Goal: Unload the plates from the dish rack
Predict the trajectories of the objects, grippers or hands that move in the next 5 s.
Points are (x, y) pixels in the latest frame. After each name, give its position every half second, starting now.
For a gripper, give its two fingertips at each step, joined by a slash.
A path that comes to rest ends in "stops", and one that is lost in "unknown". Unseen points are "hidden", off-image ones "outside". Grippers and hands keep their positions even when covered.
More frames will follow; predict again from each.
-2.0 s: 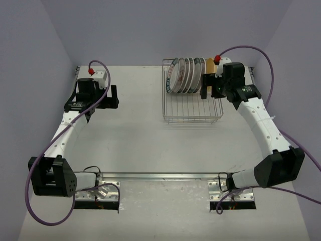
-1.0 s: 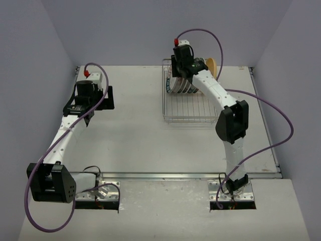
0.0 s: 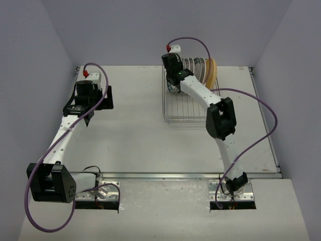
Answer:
plate with green lettered rim: (173, 76) (172, 75) (160, 54) (146, 112) (140, 117) (135, 108) (109, 82) (107, 90) stops
robot's left gripper: (93, 101)/(111, 102) (93, 101)/(111, 102) (94, 99)/(112, 101) (116, 98)/(125, 104) (126, 109)/(130, 112) (127, 109)/(127, 109) (97, 88)/(97, 88) (100, 94)/(100, 94) (90, 99)/(94, 96) (87, 100)/(92, 97) (89, 99)/(96, 97)
robot's right gripper: (178, 71)/(179, 71) (177, 68)/(177, 68) (172, 51)/(172, 51) (157, 100)/(157, 100) (150, 106)/(150, 106) (148, 103)/(160, 96) (172, 88)/(186, 87) (171, 89)/(184, 87) (170, 90)/(183, 88) stops

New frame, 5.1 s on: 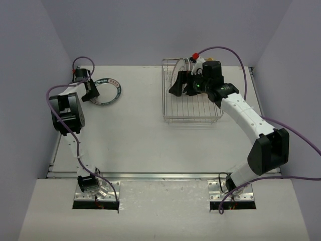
white plate with red characters: (178, 76) (178, 76) (178, 76) (178, 76) (178, 76) (176, 74) (162, 60) (146, 92) (140, 94) (133, 97) (122, 95)
robot's left gripper: (91, 99)/(97, 97) (83, 69)/(92, 67) (87, 80)/(102, 79) (85, 82)/(101, 80) (86, 83)/(101, 82) (85, 85)/(104, 82) (94, 83)/(110, 82) (112, 87)/(122, 90) (122, 93)/(129, 96) (129, 99)/(129, 99) (105, 94)/(105, 94)
robot's right gripper: (170, 91)/(183, 89) (183, 74)/(196, 74) (181, 74)/(189, 73) (180, 72)/(187, 72) (183, 74)/(185, 74) (181, 65)/(181, 65) (174, 54)/(174, 54) (159, 85)/(159, 85) (153, 95)/(153, 95) (154, 94)/(157, 93) (151, 92)/(165, 86)

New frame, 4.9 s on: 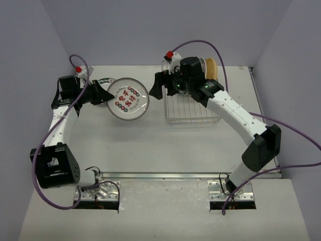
white plate with red characters: (128, 99) (106, 86) (104, 88) (103, 91) (103, 91) (105, 91) stops
robot's left gripper: (114, 96)/(114, 96) (93, 87)/(93, 87) (92, 90)/(92, 90) (89, 93)/(94, 89) (84, 96)/(93, 92) (90, 97)/(100, 93) (79, 89)/(91, 87) (62, 75)/(78, 72) (64, 81)/(81, 79) (66, 83)/(82, 81) (67, 83)/(84, 81)
robot's right gripper: (150, 92)/(164, 86) (153, 94)/(167, 88) (153, 95)/(167, 89) (152, 99)/(166, 93) (152, 98)/(166, 92) (154, 97)/(168, 91) (165, 88)/(179, 84) (183, 71)/(190, 70) (189, 72)/(195, 72) (188, 74)/(196, 74) (183, 64)/(193, 64)

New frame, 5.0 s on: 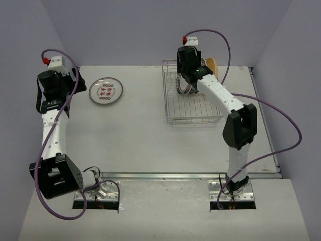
plate with green and red rim: (183, 77) (183, 77) (183, 77) (183, 77) (179, 76) (162, 55) (151, 85) (142, 100) (144, 102) (105, 83) (104, 89)
plate with green and red rim: (188, 76) (188, 76) (188, 76) (188, 76) (185, 78) (182, 81) stops
plate with green lettered rim: (194, 76) (194, 76) (194, 76) (194, 76) (191, 78) (188, 80) stops
wire dish rack: (193, 92) (193, 92) (193, 92) (193, 92) (191, 93) (188, 96) stops
plate with green lettered rim: (200, 76) (200, 76) (200, 76) (200, 76) (197, 77) (193, 78) stops
yellow plate: (210, 75) (210, 75) (210, 75) (210, 75) (207, 76) (203, 76) stops
robot's left gripper: (67, 83)/(84, 81) (67, 83)/(84, 81) (68, 84)/(85, 82) (68, 84)/(85, 82) (68, 85)/(86, 82) (72, 80)/(90, 79) (109, 83)/(118, 89) (118, 91)/(126, 96) (126, 98)/(126, 98) (93, 87)/(93, 87) (91, 92)/(91, 92)
robot's right gripper: (184, 66)/(194, 66) (181, 66)/(190, 66) (185, 68)/(193, 68) (186, 74)/(191, 74) (187, 73)/(187, 73) (170, 53)/(170, 53) (170, 70)/(170, 70) (155, 93)/(156, 93) (152, 95)/(160, 92) (161, 87)/(175, 85) (163, 88)/(177, 86)

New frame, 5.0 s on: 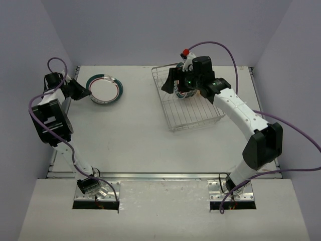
plate with green and red rim: (182, 81) (182, 81) (182, 81) (182, 81) (182, 81) (175, 78) (158, 73) (141, 90) (143, 95) (111, 86) (104, 87)
robot's left gripper: (91, 92)/(91, 92) (84, 96)/(92, 90) (72, 86)/(87, 83) (82, 85)/(98, 85) (82, 85)/(98, 84) (81, 84)/(99, 83) (98, 77)/(112, 79) (116, 82)/(126, 86) (127, 90)/(127, 90) (97, 86)/(97, 86) (92, 89)/(92, 89)
robot's right gripper: (163, 88)/(177, 86) (166, 86)/(181, 85) (180, 82)/(193, 80) (185, 76)/(192, 75) (188, 76)/(188, 75) (187, 67)/(187, 67) (177, 51)/(177, 51) (156, 81)/(156, 81) (153, 86)/(160, 82) (163, 82)/(179, 77) (169, 84)/(185, 80)

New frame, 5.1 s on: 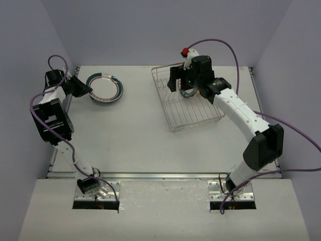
plate with green lettered rim: (188, 80) (188, 80) (188, 80) (188, 80) (188, 80) (188, 80) (189, 77) (191, 67) (174, 63) (151, 85) (142, 96)
robot's left gripper: (92, 90)/(92, 89) (82, 96)/(93, 89) (79, 90)/(95, 88) (80, 88)/(98, 87) (81, 88)/(99, 88) (82, 89)/(99, 88) (83, 89)/(100, 88) (83, 89)/(101, 87) (93, 84)/(110, 85) (110, 82)/(120, 87) (122, 90)/(126, 93)
robot's right gripper: (169, 84)/(185, 80) (174, 82)/(192, 78) (188, 75)/(196, 73) (190, 72)/(196, 70) (193, 73)/(199, 72) (196, 74)/(196, 74) (199, 74)/(199, 74) (205, 66)/(205, 66) (181, 52)/(181, 52) (162, 76)/(162, 76) (154, 87)/(154, 87)

